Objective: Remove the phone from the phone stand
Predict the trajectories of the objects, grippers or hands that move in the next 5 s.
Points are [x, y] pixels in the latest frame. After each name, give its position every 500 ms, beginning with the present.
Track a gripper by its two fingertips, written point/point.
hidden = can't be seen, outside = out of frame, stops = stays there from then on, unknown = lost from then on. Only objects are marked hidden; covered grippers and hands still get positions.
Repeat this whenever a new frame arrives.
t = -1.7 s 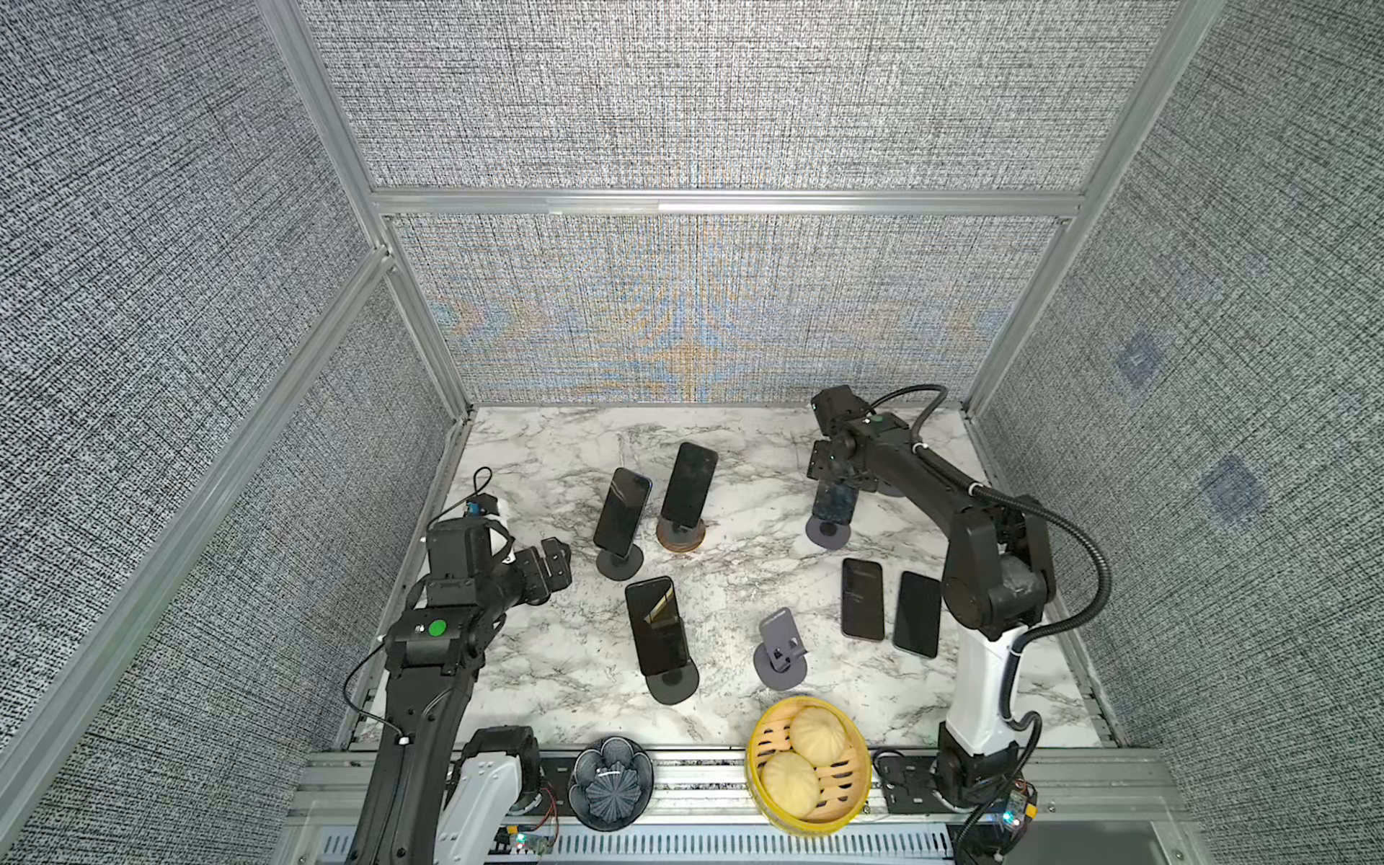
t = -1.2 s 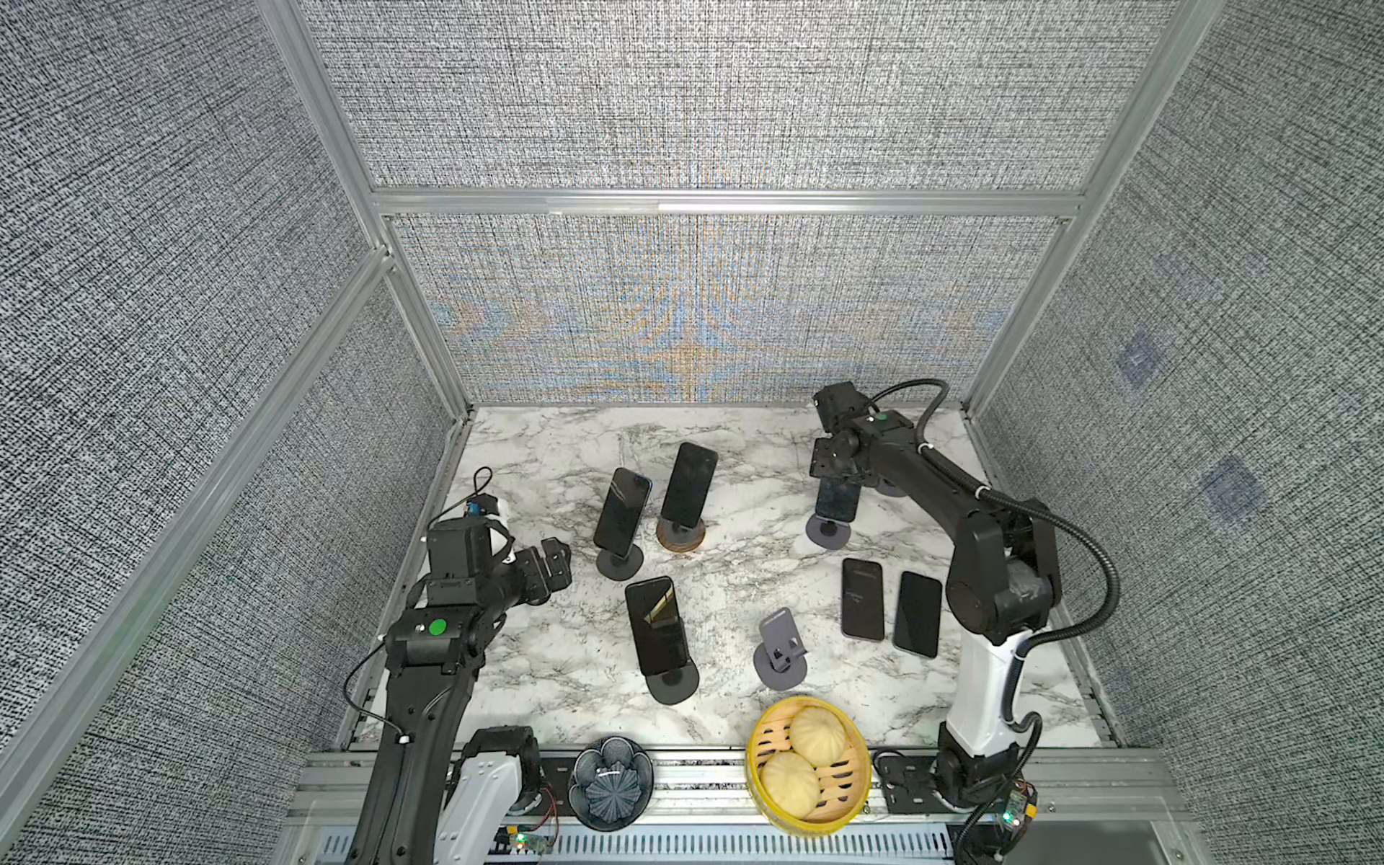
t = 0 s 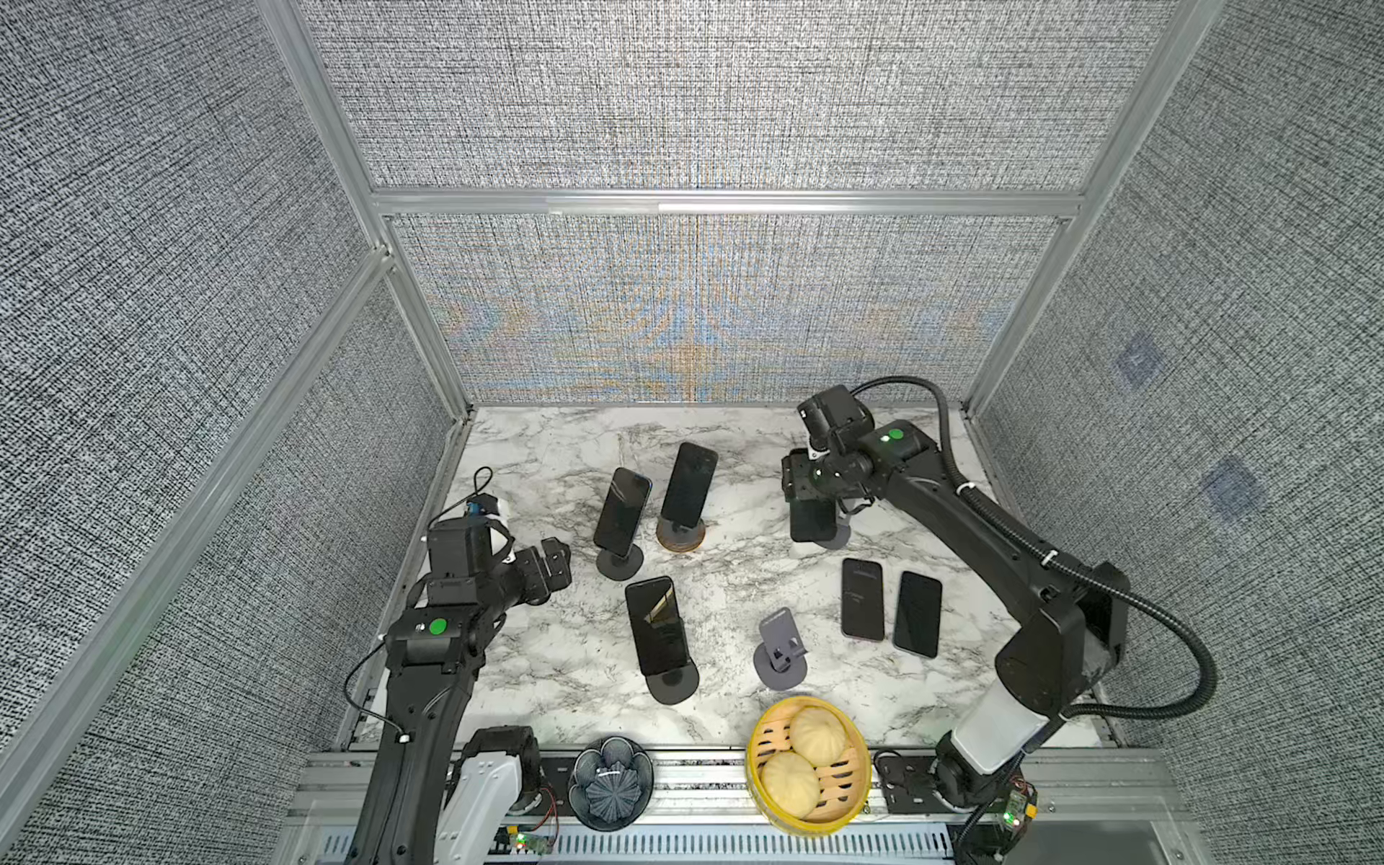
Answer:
black smartphone: [813, 502] [810, 526] [807, 550] [805, 574] [811, 588] stops
robot's right gripper: [787, 484]/[829, 481] [783, 529]/[823, 527] [779, 549]/[818, 548] [782, 561]/[821, 561] [791, 573]/[829, 576] stops

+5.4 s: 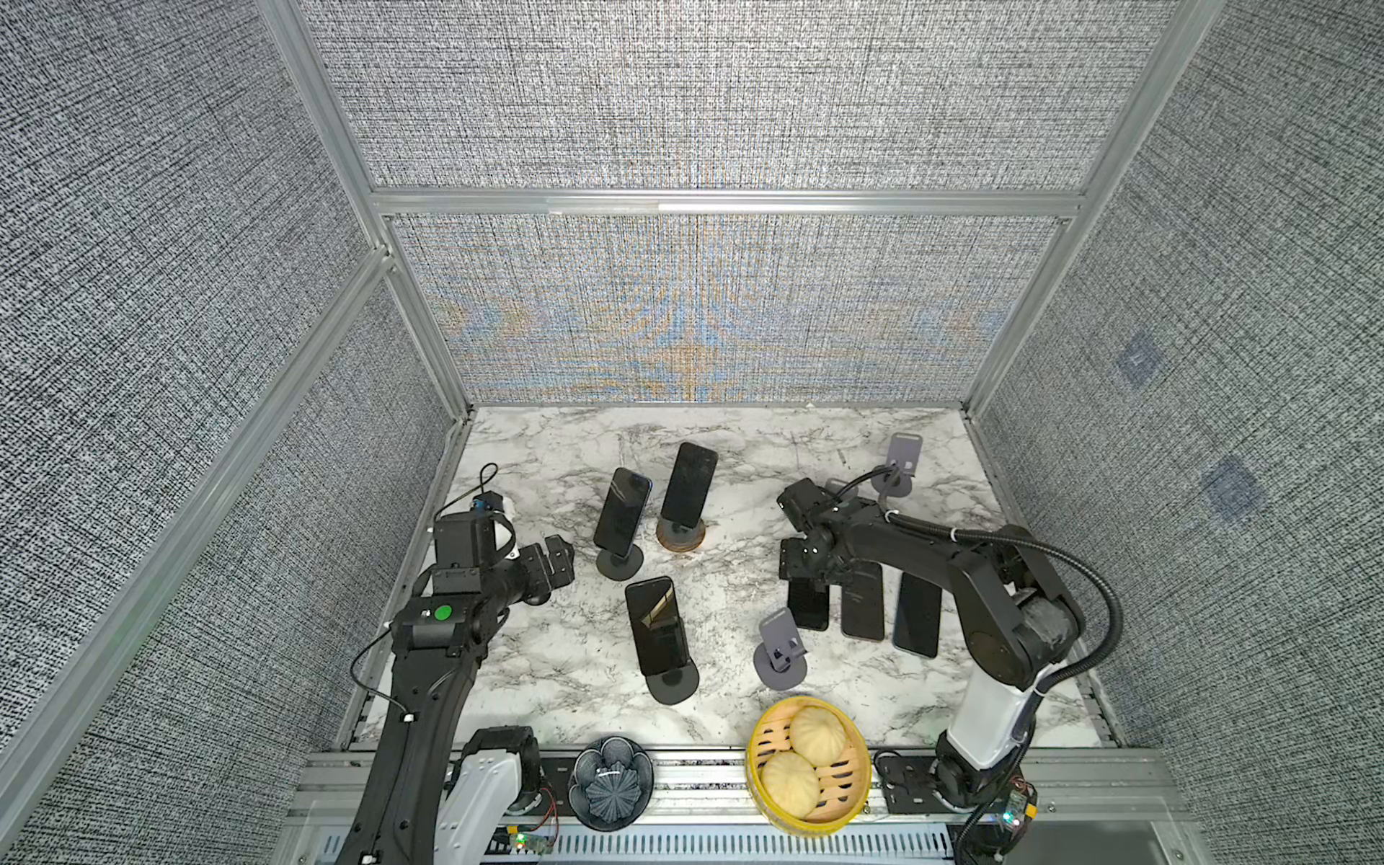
robot's right gripper: [789, 571]/[832, 575] [792, 523]/[839, 527] [775, 540]/[830, 532] [703, 583]/[758, 561] [646, 620]/[706, 597] [620, 623]/[682, 601] [616, 618]/[677, 597] stops

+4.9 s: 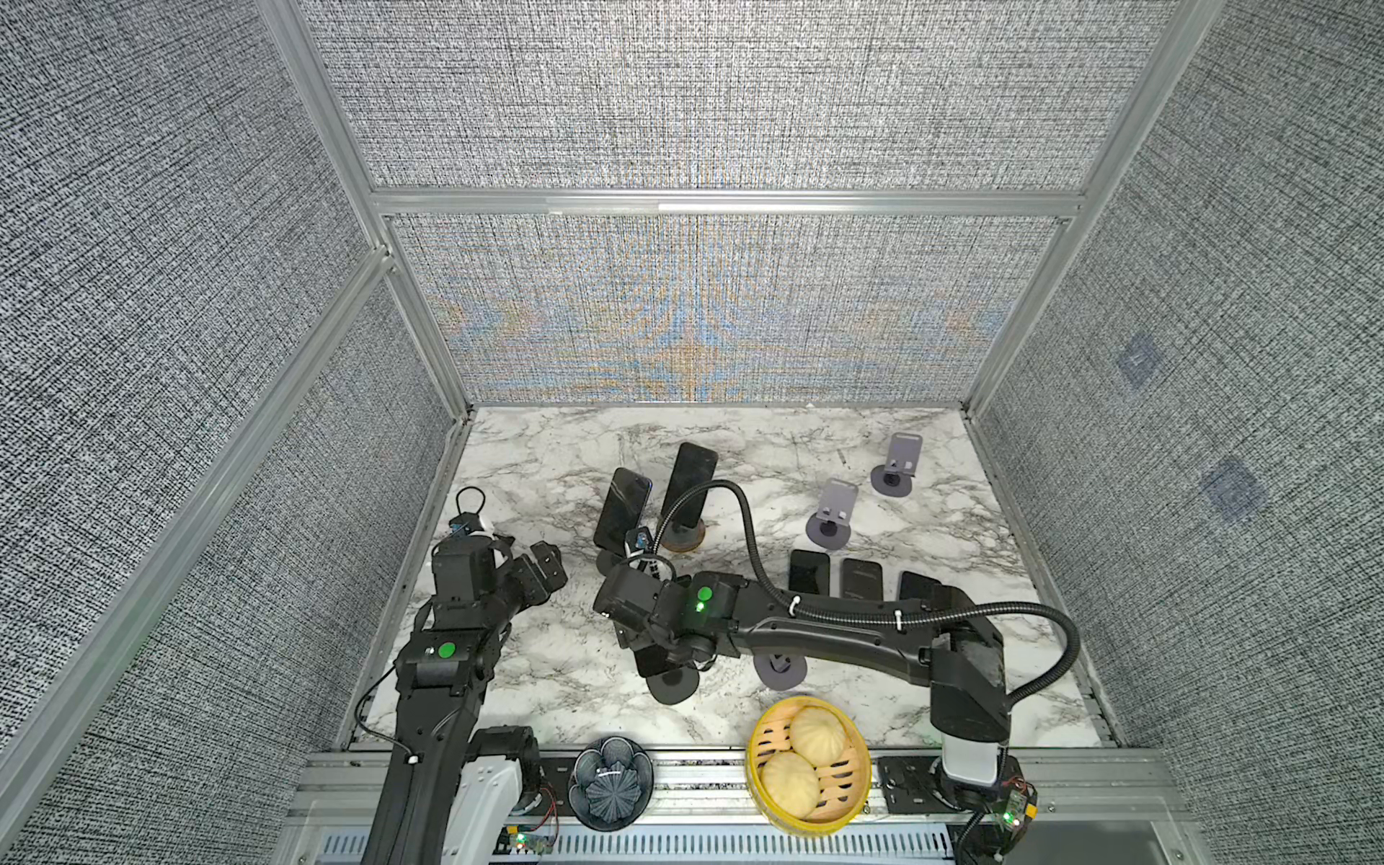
black smartphone: [655, 625] [654, 625] [654, 624] [657, 621] [662, 614] [693, 576] [736, 555] [750, 563] [751, 575] stops
robot's right gripper: [622, 611]/[668, 595] [622, 612]/[675, 594] [629, 607]/[680, 592] [635, 607]/[678, 594] [632, 598]/[678, 585] [660, 548]/[707, 541] [721, 528]/[764, 527] [734, 541]/[775, 544] [735, 558]/[773, 561] stops

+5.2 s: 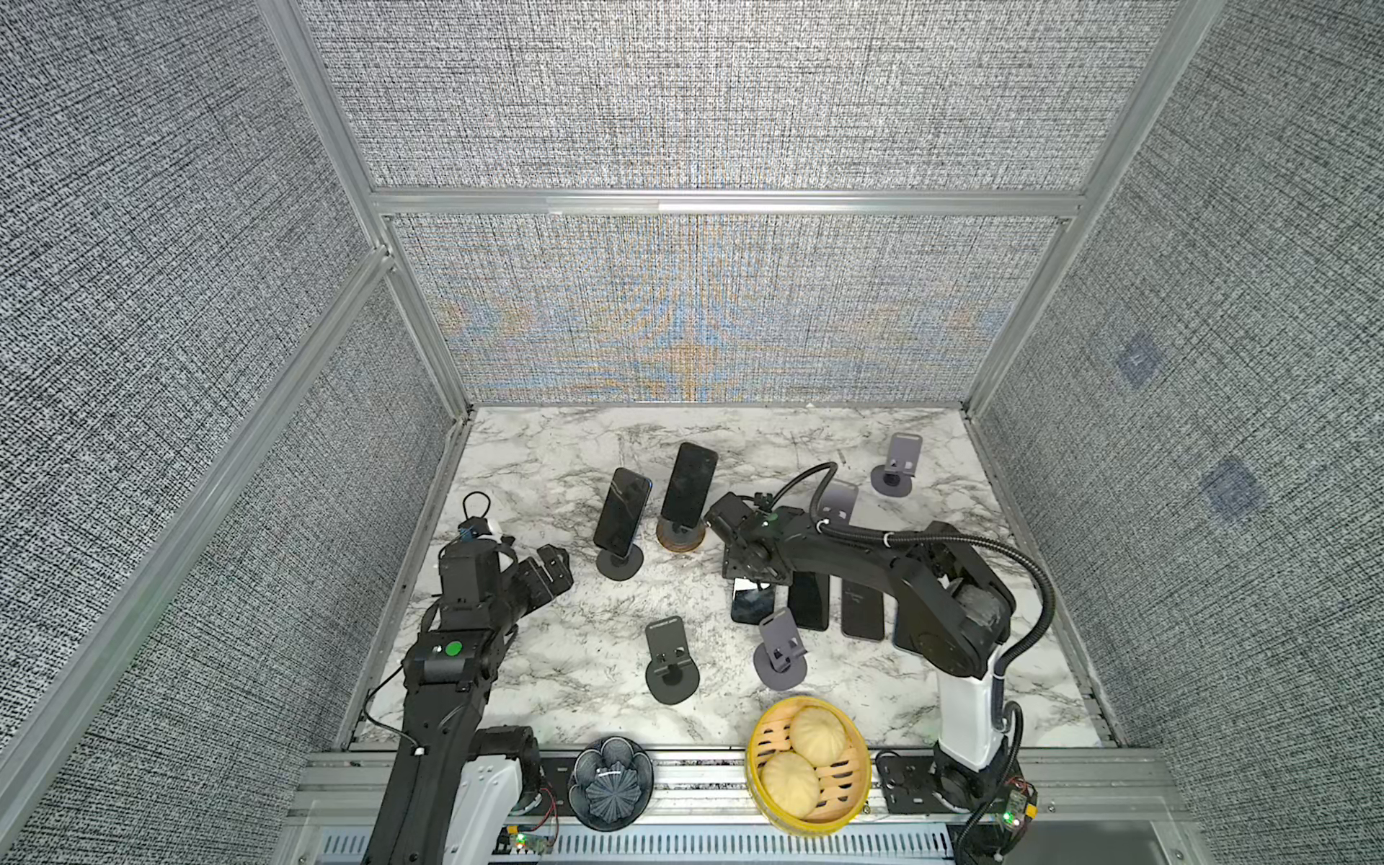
robot's left gripper: [515, 581]/[565, 553] [515, 581]/[565, 553] [515, 581]/[565, 553] [514, 581]/[564, 553] [514, 581]/[564, 553] [502, 542]/[557, 520] [537, 505]/[588, 491] [563, 493]/[613, 485] [580, 494]/[629, 498] [600, 483]/[646, 498] [603, 484]/[646, 503]
robot's right gripper: [737, 565]/[775, 569] [736, 567]/[775, 571] [735, 567]/[775, 571] [736, 566]/[777, 571] [736, 561]/[778, 566] [738, 503]/[788, 506] [774, 514]/[834, 506] [798, 534]/[854, 527] [802, 542]/[854, 540] stops

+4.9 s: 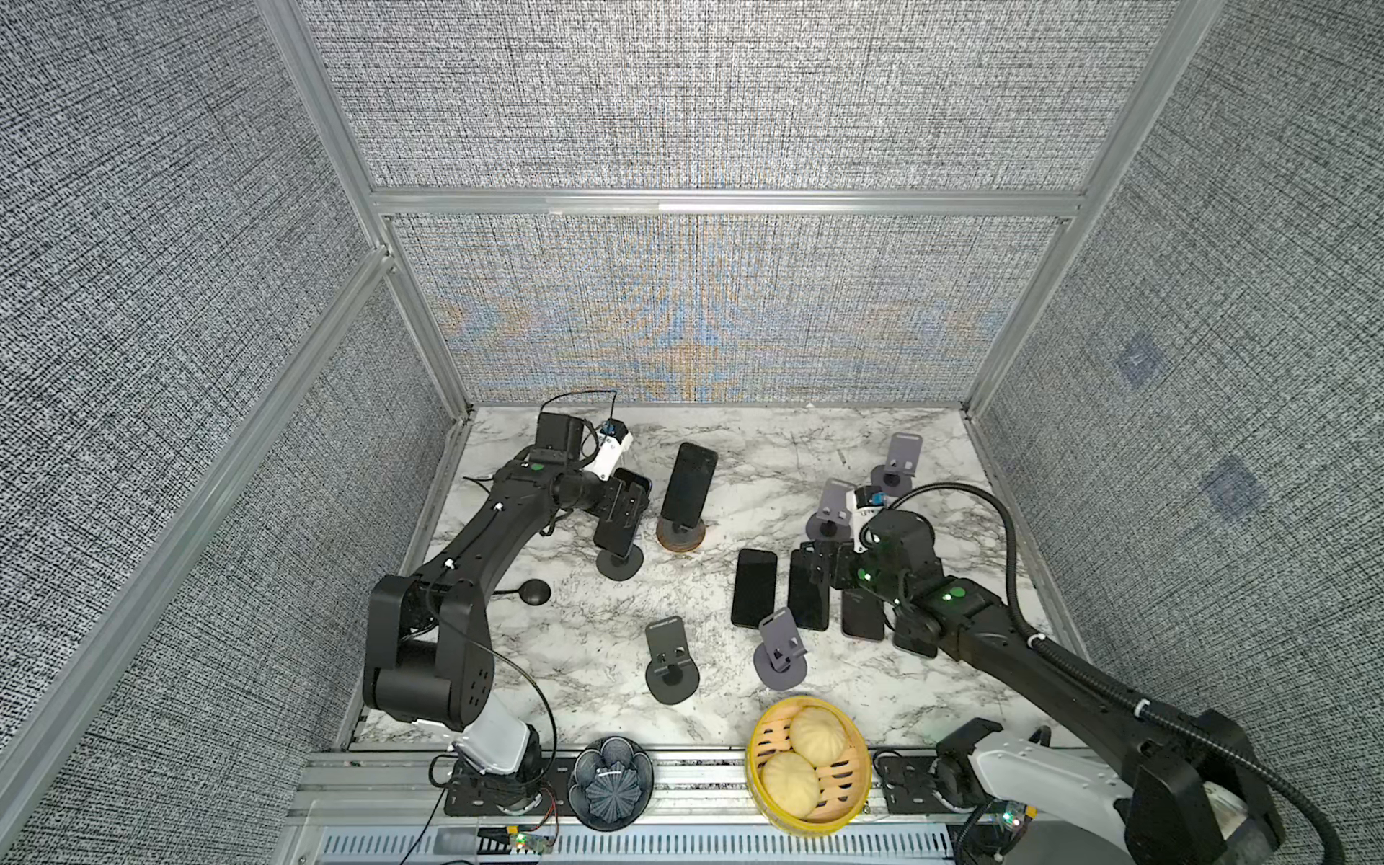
black smartphone: [623, 510] [623, 510] [623, 510] [621, 509] [618, 496] [642, 515] [679, 554] [688, 582] [686, 594] stops
robot's left gripper: [603, 484]/[646, 503] [607, 484]/[648, 503] [611, 487]/[648, 506] [614, 484]/[646, 500] [608, 471]/[642, 484] [632, 490]/[668, 502] [669, 527]/[705, 539] [679, 559]/[714, 572] [681, 573]/[716, 586] stops

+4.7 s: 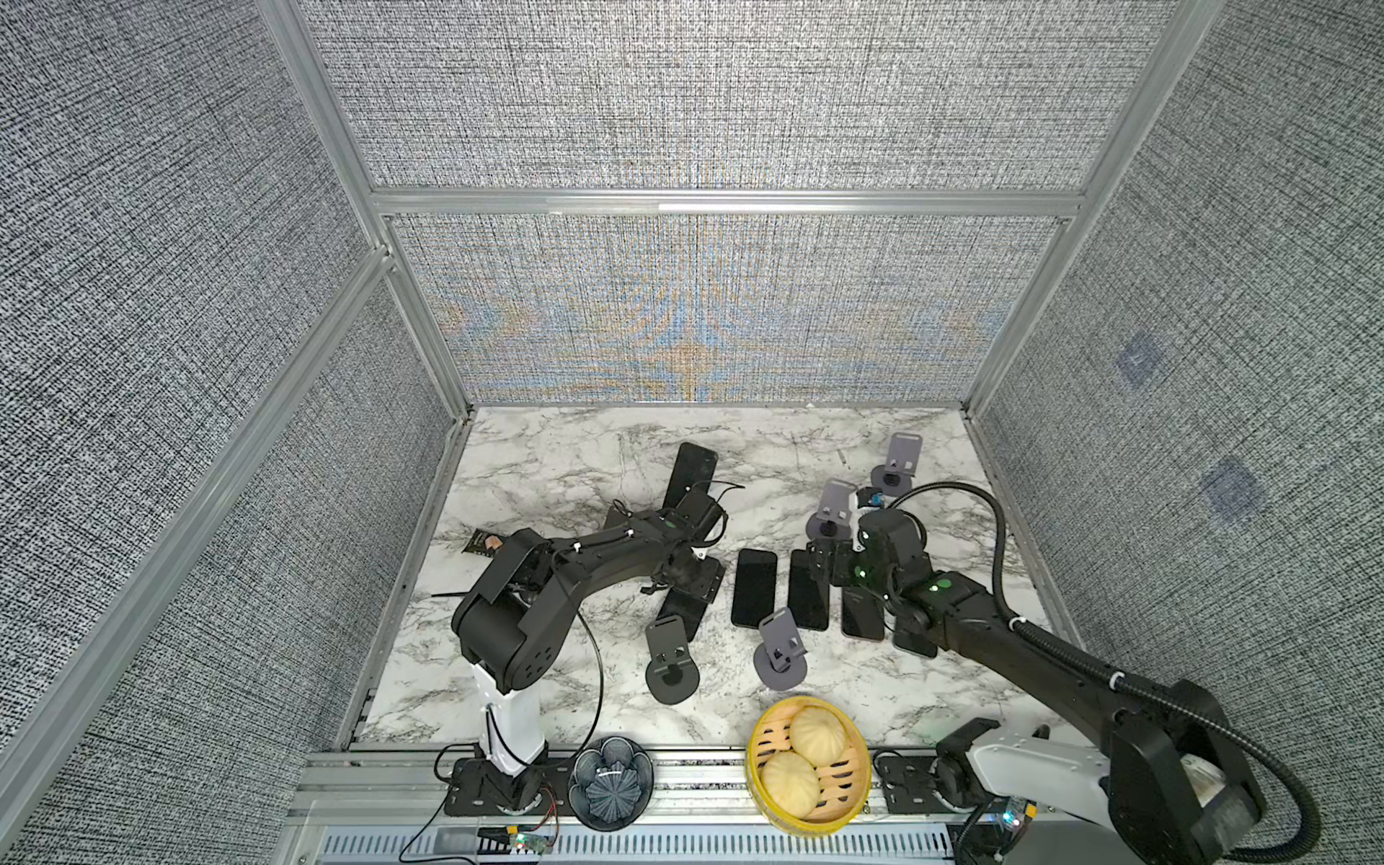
robot's left gripper: [682, 578]/[716, 591] [683, 574]/[717, 587] [688, 569]/[721, 581] [686, 569]/[720, 582] [685, 569]/[721, 583] [682, 571]/[718, 585] [672, 579]/[711, 595] [673, 540]/[716, 559] [657, 470]/[709, 495] [662, 457]/[713, 476] [673, 454]/[723, 469]

